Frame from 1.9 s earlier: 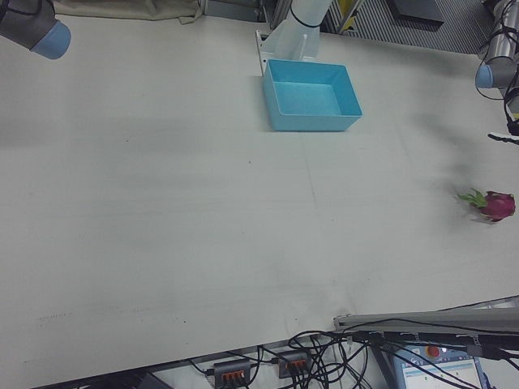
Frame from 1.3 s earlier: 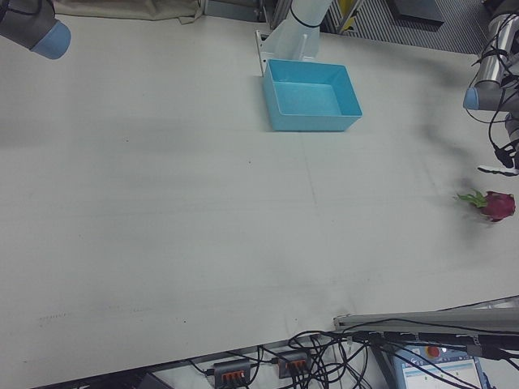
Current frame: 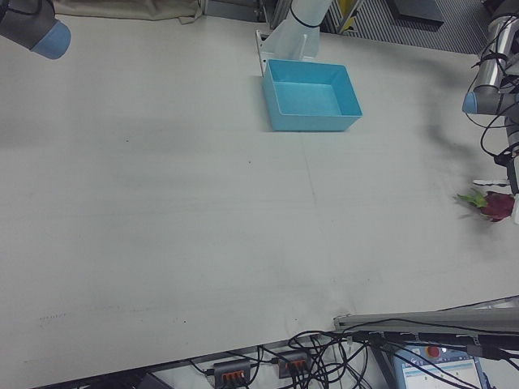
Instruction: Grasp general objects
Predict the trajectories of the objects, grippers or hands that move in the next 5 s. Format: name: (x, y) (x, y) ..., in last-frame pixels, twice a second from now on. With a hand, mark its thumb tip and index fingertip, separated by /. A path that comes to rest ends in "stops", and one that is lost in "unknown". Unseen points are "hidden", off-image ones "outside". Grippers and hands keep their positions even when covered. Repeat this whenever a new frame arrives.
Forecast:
five-fingered robot hand: (474, 182)/(517, 223) (473, 186)/(513, 229) (473, 183)/(511, 223) (473, 178)/(510, 214) (469, 182)/(504, 218) (465, 186)/(498, 223) (464, 188)/(496, 226) (465, 188)/(497, 227) (466, 189)/(498, 227) (469, 191)/(497, 226) (472, 194)/(494, 223)

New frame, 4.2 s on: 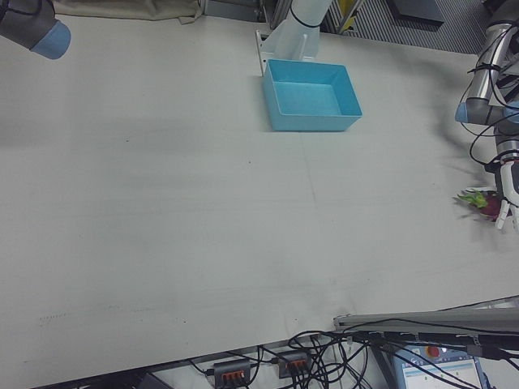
dragon fruit with green leaves: (491, 205) (491, 205) (492, 205) (492, 205) (493, 203) (491, 193) (502, 175) (512, 155) (516, 138) (494, 117) (459, 94)
five-fingered robot hand: (466, 189)/(499, 228) (470, 192)/(496, 225) (473, 194)/(493, 222) (475, 199)/(491, 218) (477, 204)/(490, 214) (485, 189)/(494, 204) (502, 170)/(509, 185) outside outside outside outside

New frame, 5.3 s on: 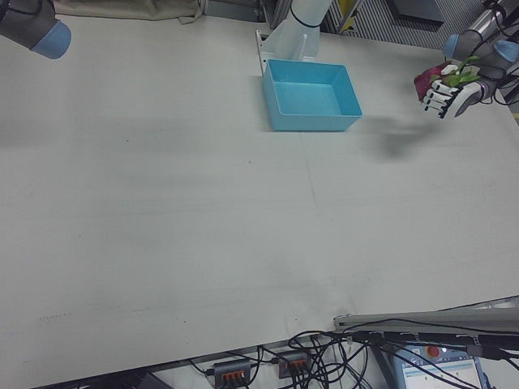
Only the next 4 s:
dragon fruit with green leaves: (440, 82) (389, 46) (350, 24) (331, 25) (312, 25) (304, 31) (299, 39) (294, 57) (289, 78)
five-fingered robot hand: (443, 72)/(433, 83) (390, 37)/(380, 48) (349, 15)/(340, 26) (330, 17)/(320, 28) (311, 18)/(300, 29) (305, 17)/(291, 36) (305, 14)/(285, 44) (308, 15)/(277, 48) (311, 17)/(268, 49)

